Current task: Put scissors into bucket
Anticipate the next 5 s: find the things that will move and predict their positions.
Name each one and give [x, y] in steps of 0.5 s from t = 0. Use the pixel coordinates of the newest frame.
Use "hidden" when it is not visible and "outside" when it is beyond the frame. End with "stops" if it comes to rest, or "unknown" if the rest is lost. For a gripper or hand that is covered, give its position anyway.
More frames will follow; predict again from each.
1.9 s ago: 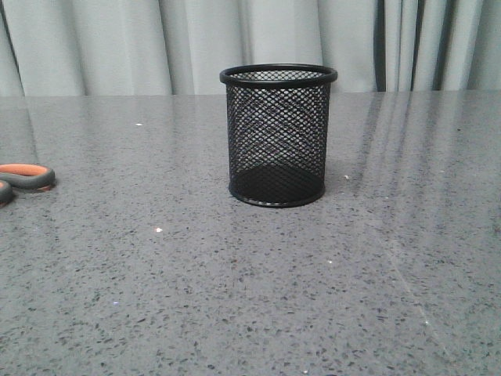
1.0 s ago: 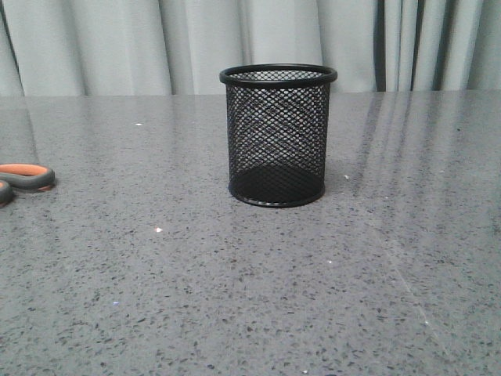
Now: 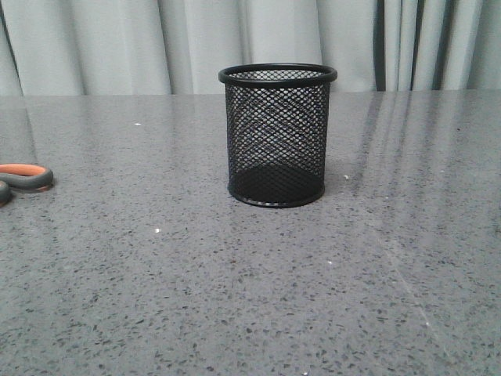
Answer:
grey and orange scissors: [16, 181] [16, 181] [16, 181] [16, 181] [16, 181] [16, 181] [16, 181] [16, 181] [16, 181] [20, 179] [21, 143]

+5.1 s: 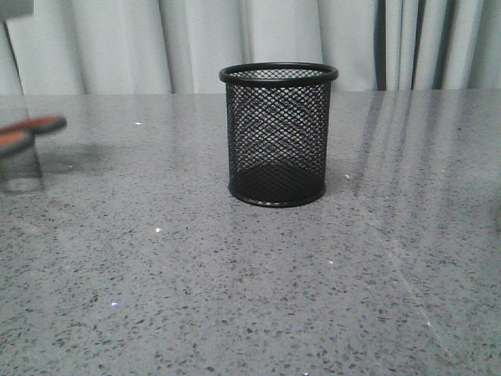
grey and orange scissors: [20, 135] hidden [17, 18] [20, 19] hidden hidden [192, 7] [222, 14] [272, 25] [322, 35] [321, 69]

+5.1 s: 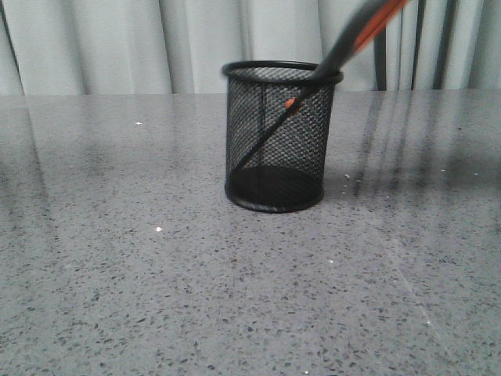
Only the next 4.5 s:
black mesh bucket: [279, 136] [269, 140] stops

